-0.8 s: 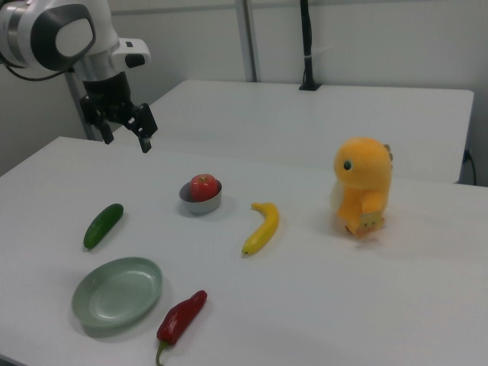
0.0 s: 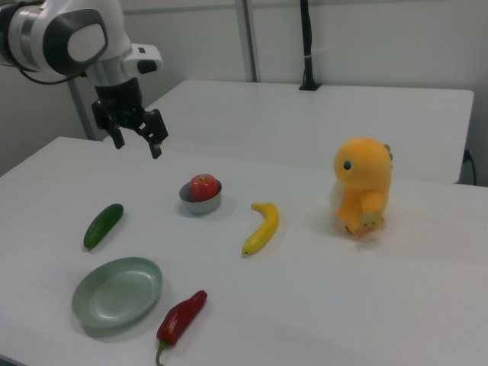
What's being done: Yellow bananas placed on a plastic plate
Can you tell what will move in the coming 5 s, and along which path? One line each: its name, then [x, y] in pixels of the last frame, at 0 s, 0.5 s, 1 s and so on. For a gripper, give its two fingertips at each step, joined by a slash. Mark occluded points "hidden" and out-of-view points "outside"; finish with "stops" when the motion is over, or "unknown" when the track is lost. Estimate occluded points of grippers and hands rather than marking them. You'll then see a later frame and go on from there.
yellow banana: [265, 228] [265, 228] [265, 228] [265, 228] [265, 228] [265, 228] [263, 220] [259, 208] [255, 196] [217, 199] [168, 207]
gripper: [157, 156]/[124, 147] [209, 148]/[175, 141] [259, 169]/[227, 162] [274, 201]/[244, 194] [279, 222]/[249, 215] [281, 232]/[252, 226] [277, 234]/[257, 229] [273, 233]/[264, 232] [273, 209]/[263, 207] [230, 186]/[220, 184] [180, 198]/[169, 196]

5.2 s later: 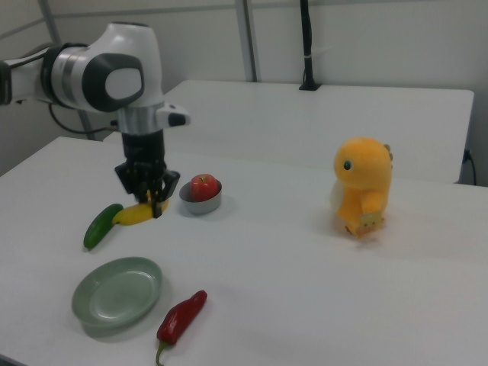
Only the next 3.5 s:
yellow banana: [144, 210] [128, 249] [121, 277] [127, 290] stops
gripper: [159, 216]/[148, 214] [128, 258]/[117, 256] [135, 289]/[124, 288] [142, 290]/[118, 287] [148, 267]/[115, 262] [148, 196]/[117, 190] [142, 160]/[111, 152] [160, 151]/[127, 142]

